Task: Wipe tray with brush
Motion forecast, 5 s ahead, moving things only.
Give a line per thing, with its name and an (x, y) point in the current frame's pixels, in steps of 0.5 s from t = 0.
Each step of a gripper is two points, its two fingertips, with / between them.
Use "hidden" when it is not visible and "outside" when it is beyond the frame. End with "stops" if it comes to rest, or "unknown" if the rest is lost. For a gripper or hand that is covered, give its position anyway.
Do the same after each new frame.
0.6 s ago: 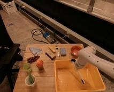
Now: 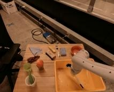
white dish brush with black bristles: (75, 76) (74, 76) (72, 76) (71, 75) (73, 72) (75, 70) (73, 73) (72, 75) (71, 73) (70, 72) (68, 75)
robot's right gripper: (74, 76)/(73, 76) (77, 72)/(76, 73) (71, 72)/(71, 72) (69, 75)/(69, 76) (76, 73)/(75, 73) (73, 69)/(73, 70) (68, 74)/(68, 74) (74, 73)/(73, 74) (76, 69)/(76, 70) (67, 72)/(67, 73) (66, 75)/(65, 76)

